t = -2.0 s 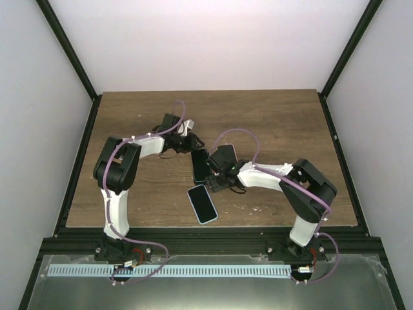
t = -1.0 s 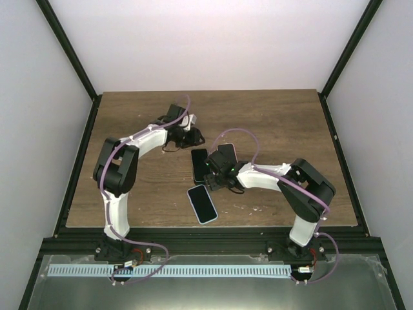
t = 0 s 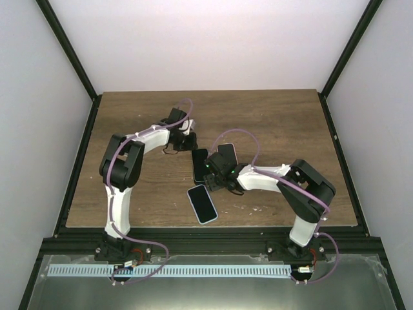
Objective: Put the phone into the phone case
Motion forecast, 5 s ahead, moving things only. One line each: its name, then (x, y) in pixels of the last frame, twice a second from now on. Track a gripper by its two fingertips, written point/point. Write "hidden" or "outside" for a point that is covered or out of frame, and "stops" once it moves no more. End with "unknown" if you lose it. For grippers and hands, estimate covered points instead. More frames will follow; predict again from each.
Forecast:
dark phone with teal edge: (201, 165) (201, 167) (201, 167) (200, 167) (200, 167) (200, 167) (200, 167) (198, 167) (193, 167) stops
black phone case: (201, 167) (201, 168) (201, 168) (200, 168) (200, 168) (200, 167) (200, 167) (198, 167) (193, 167) stops
robot's left gripper: (196, 148)/(196, 147) (195, 149)/(196, 149) (195, 147)/(198, 146) (196, 149)/(197, 149) (194, 149)/(195, 149) (182, 142)/(188, 141) (184, 158)/(188, 156) (183, 168)/(187, 165) (184, 170)/(186, 169) (182, 171)/(184, 171) (183, 174)/(186, 172)
robot's right gripper: (208, 181)/(222, 176) (207, 182)/(223, 175) (212, 188)/(228, 178) (209, 185)/(223, 176) (208, 184)/(222, 176) (204, 175)/(219, 169) (204, 170)/(214, 169) (197, 166)/(207, 166) (193, 162)/(202, 165) (189, 161)/(196, 165) (193, 169)/(196, 170)

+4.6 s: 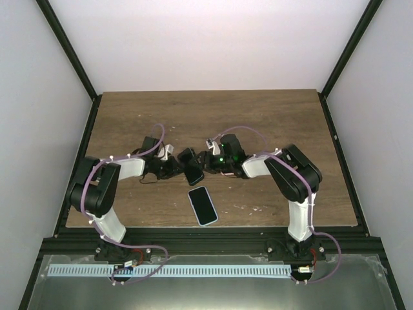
dark phone with teal edge: (190, 166) (192, 165) (194, 155) (195, 154) (198, 153) (196, 146) (191, 148) (192, 151) (192, 152) stops
black phone case: (190, 167) (192, 166) (194, 156) (195, 155) (198, 154) (196, 147) (191, 149) (192, 151) stops
robot's left gripper: (182, 171)/(184, 170) (183, 174)/(187, 172) (176, 144)/(183, 141) (178, 141)/(180, 139) (172, 146)/(176, 141) (172, 150)/(172, 142) (173, 138)/(172, 136) (179, 139)/(178, 136) (181, 139)/(180, 138) (181, 140)/(180, 138) (184, 143)/(184, 143)
robot's right gripper: (189, 163)/(196, 167) (194, 169)/(195, 170) (199, 155)/(200, 155) (203, 151)/(204, 150) (206, 151)/(207, 151) (207, 142)/(207, 143) (201, 145)/(200, 146) (196, 147)/(195, 148) (196, 147)/(195, 149) (197, 146)/(196, 147) (199, 151)/(197, 152)

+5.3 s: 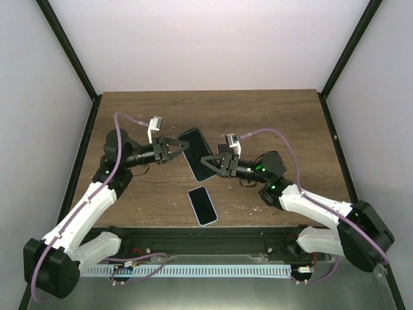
dark phone with teal edge: (197, 156) (199, 173) (196, 172) (195, 170) (197, 166) (196, 166) (197, 166) (199, 167) (199, 167) (195, 169) (193, 170)
black phone case: (197, 154) (199, 172) (196, 172) (195, 170) (197, 167) (196, 166) (197, 167) (199, 168) (199, 168) (195, 170) (193, 170)
robot's left gripper: (189, 146)/(189, 145) (191, 162)/(192, 161) (189, 170)/(191, 165) (187, 171)/(189, 167) (176, 172)/(180, 167) (177, 169)/(182, 165) (180, 170)/(185, 166) (186, 173)/(190, 169) (190, 169)/(192, 167) (184, 171)/(189, 167) (182, 177)/(186, 175)
robot's right gripper: (202, 159)/(201, 160) (200, 174)/(200, 175) (203, 175)/(202, 176) (200, 168)/(199, 170) (201, 162)/(201, 164) (199, 163)/(202, 167) (200, 166)/(206, 170) (204, 167)/(212, 169) (205, 169)/(211, 170) (200, 174)/(206, 176) (198, 176)/(203, 178)

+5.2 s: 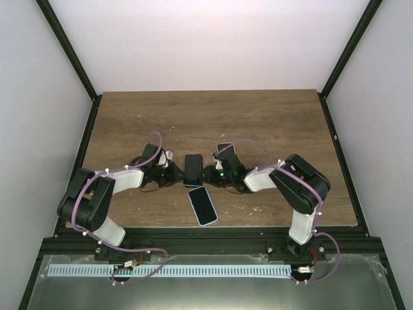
robot's left gripper: (184, 177)/(186, 176) (185, 178)/(186, 177) (181, 169)/(185, 166) (184, 170)/(185, 169) (181, 170)/(183, 169) (180, 170)/(182, 169) (180, 170)/(182, 169) (180, 171)/(182, 169) (174, 159)/(180, 154) (178, 159)/(180, 155) (179, 157)/(179, 156)
robot's right gripper: (198, 176)/(203, 178) (198, 176)/(203, 178) (199, 172)/(206, 174) (195, 168)/(202, 171) (193, 165)/(198, 169) (191, 164)/(195, 168) (191, 167)/(194, 169) (191, 168)/(192, 169) (194, 169)/(194, 169) (198, 170)/(198, 171) (196, 171)/(196, 172)

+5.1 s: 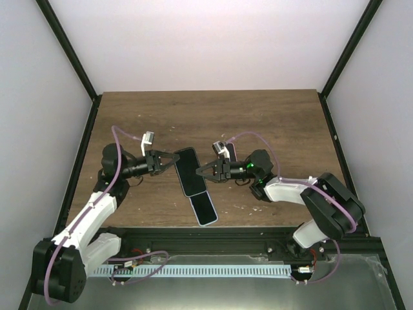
dark phone with teal edge: (190, 172) (189, 167) (190, 164) (190, 162) (189, 161) (186, 164) (186, 164) (187, 164) (187, 164) (187, 168) (187, 169)
black phone case: (190, 172) (189, 167) (190, 164) (190, 162) (189, 161) (186, 164) (186, 164) (187, 164) (187, 164) (187, 168) (187, 169)
robot's left gripper: (179, 157)/(179, 157) (179, 161)/(180, 157) (184, 172)/(184, 167) (185, 173)/(185, 172) (185, 173)/(186, 170) (187, 164)/(187, 164) (187, 164)/(187, 163) (188, 164)/(188, 164) (188, 164)/(188, 164) (179, 154)/(179, 153) (179, 152)/(179, 152)
robot's right gripper: (196, 171)/(196, 172) (195, 167)/(195, 168) (195, 157)/(195, 159) (194, 157)/(195, 161) (190, 165)/(191, 166) (189, 170)/(190, 171) (191, 176)/(192, 177) (192, 177)/(192, 178) (192, 179)/(193, 179) (193, 184)/(194, 184) (194, 185)/(194, 184)

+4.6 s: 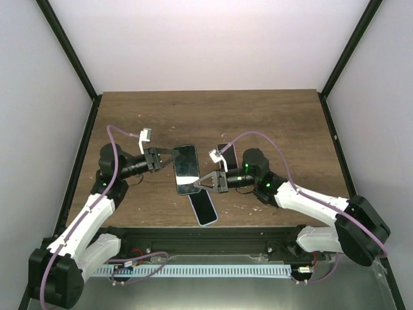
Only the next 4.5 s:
dark phone with teal edge: (187, 169) (187, 169) (187, 174) (187, 177) (189, 174) (190, 166) (190, 160) (190, 159) (188, 161) (189, 165)
black phone case: (187, 169) (187, 169) (187, 174) (187, 177) (189, 174) (190, 166) (190, 160) (190, 159) (188, 162) (189, 166)
robot's left gripper: (178, 153)/(179, 152) (179, 152)/(179, 152) (181, 156)/(181, 156) (182, 158)/(182, 158) (179, 157)/(182, 155) (173, 172)/(180, 167) (178, 177)/(181, 171) (181, 173)/(181, 173) (171, 175)/(177, 170) (167, 178)/(175, 173)
robot's right gripper: (194, 185)/(194, 184) (193, 185)/(195, 184) (194, 162)/(196, 162) (195, 155)/(196, 155) (196, 156)/(197, 156) (200, 147)/(200, 147) (199, 142)/(200, 143) (201, 143)/(201, 143) (198, 146)/(199, 146) (194, 151)/(196, 152)

